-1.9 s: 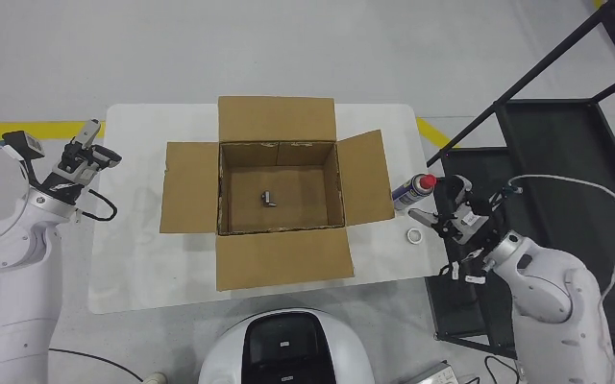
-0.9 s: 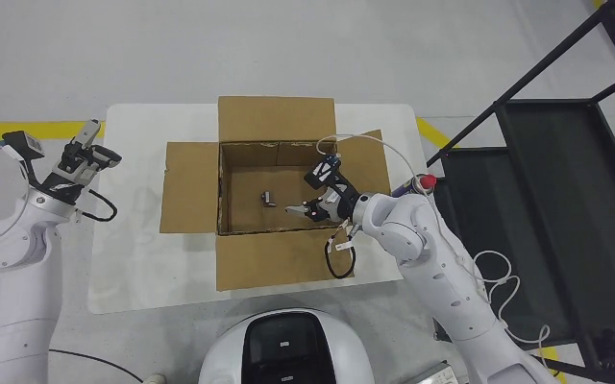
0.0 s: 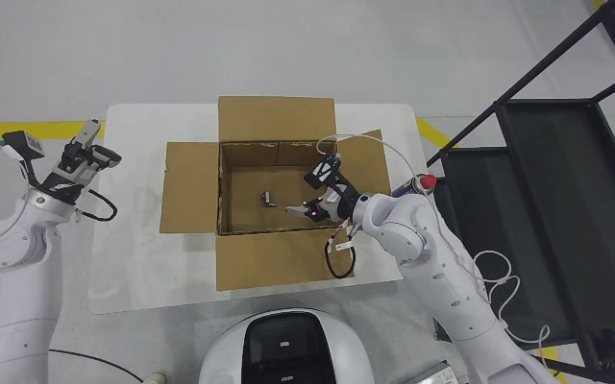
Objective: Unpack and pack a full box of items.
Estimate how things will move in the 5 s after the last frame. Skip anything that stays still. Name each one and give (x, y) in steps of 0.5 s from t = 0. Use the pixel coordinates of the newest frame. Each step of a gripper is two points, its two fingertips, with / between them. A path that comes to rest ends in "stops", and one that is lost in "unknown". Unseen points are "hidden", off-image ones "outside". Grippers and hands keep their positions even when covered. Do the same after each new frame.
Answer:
small metal bracket: (268, 200) hidden hidden hidden hidden hidden hidden (264, 180) (267, 181) stops
robot's right gripper: (286, 214)/(321, 173) (247, 203)/(280, 165) (240, 202)/(272, 171) (243, 205)/(276, 174) (243, 215)/(276, 188) (255, 204)/(264, 197) (251, 191)/(252, 189) (262, 182)/(262, 182) (269, 184)/(270, 184) stops

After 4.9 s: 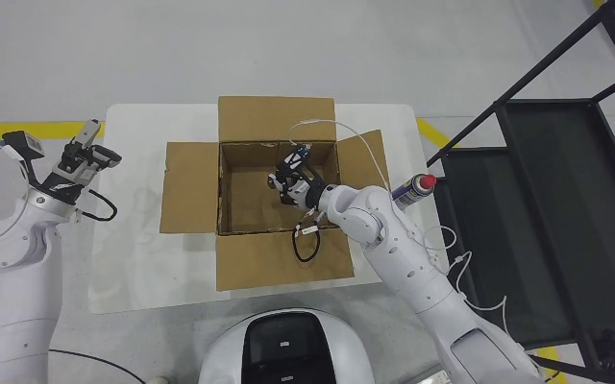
small metal bracket: (272, 182) (272, 182) (292, 177) (344, 193) (355, 198) (382, 219) (401, 236) (396, 239) (392, 242) (388, 244) (387, 243)
robot's right gripper: (270, 183)/(271, 183) (270, 183)/(271, 183) (281, 177)/(282, 177) (355, 196)/(356, 195) (357, 198)/(357, 198) (375, 211)/(375, 210) (404, 242)/(405, 241) (383, 251)/(383, 251) (388, 244)/(389, 244) (378, 245)/(399, 240) (378, 251)/(409, 235)

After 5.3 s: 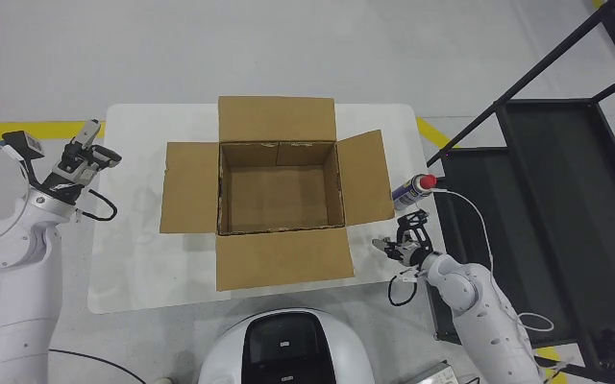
robot's right gripper: (369, 243)/(396, 233) (372, 242)/(389, 237) (379, 243)/(382, 242) (388, 233)/(389, 233) (378, 237)/(394, 232) (368, 241)/(398, 231) (372, 237)/(390, 232) (382, 231)/(383, 231) (392, 231)/(393, 231) (370, 236)/(386, 226) (365, 244)/(400, 221)

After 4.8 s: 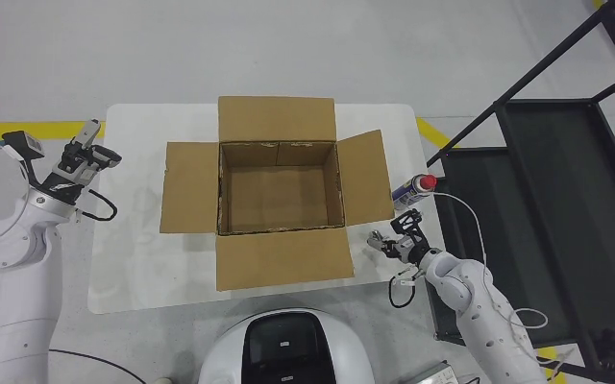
small metal bracket: (377, 235) (377, 235) hidden hidden hidden (400, 235) (379, 233) (331, 209) hidden (318, 221) (317, 221)
robot's right gripper: (365, 243)/(398, 221) (358, 253)/(390, 223) (359, 253)/(385, 225) (365, 240)/(378, 228) (378, 230)/(379, 229) (393, 237)/(394, 236) (380, 245)/(380, 244) (321, 212)/(322, 211) (288, 191)/(289, 190) (281, 207)/(304, 172) (341, 260)/(367, 200)

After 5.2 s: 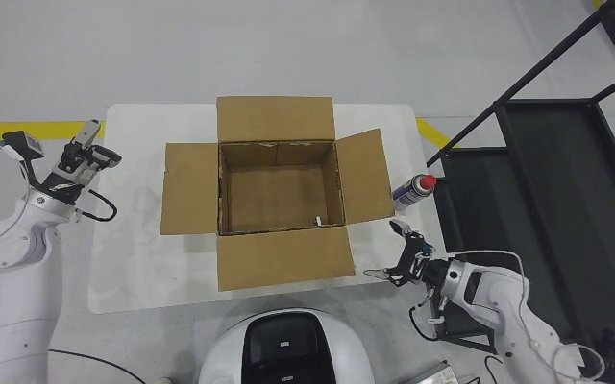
white tape roll: hidden hidden (414, 235) (414, 235) (414, 235) (413, 234) (412, 234) (408, 236) (400, 237) (395, 239) (386, 243)
robot's right gripper: (363, 277)/(388, 221) (384, 257)/(416, 224) (405, 233)/(424, 222) (409, 236)/(425, 229) (411, 234)/(420, 231) (410, 233)/(412, 232) (417, 228)/(417, 228) (410, 233)/(410, 233) (403, 231)/(403, 231) (398, 235)/(398, 235) (387, 238)/(387, 238)

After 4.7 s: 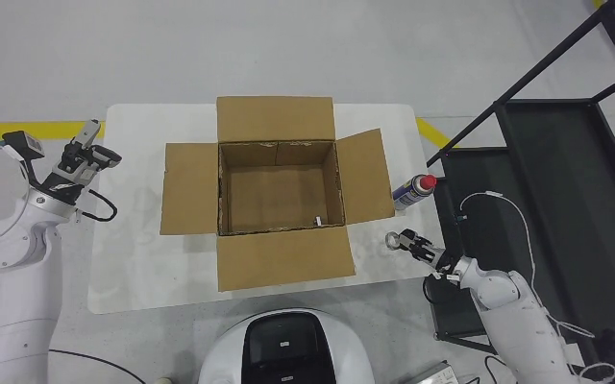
white tape roll: (393, 241) (381, 244) (358, 235) (326, 209) (302, 201) (298, 191) (315, 181) (314, 188) stops
robot's right gripper: (395, 236)/(396, 236) (384, 238)/(384, 238) (362, 229)/(362, 229) (328, 203)/(328, 203) (304, 184)/(305, 184) (287, 195)/(310, 178) (350, 225)/(380, 175) (379, 231)/(409, 183) (401, 233)/(432, 193) (404, 226)/(440, 202) (395, 205)/(433, 188)

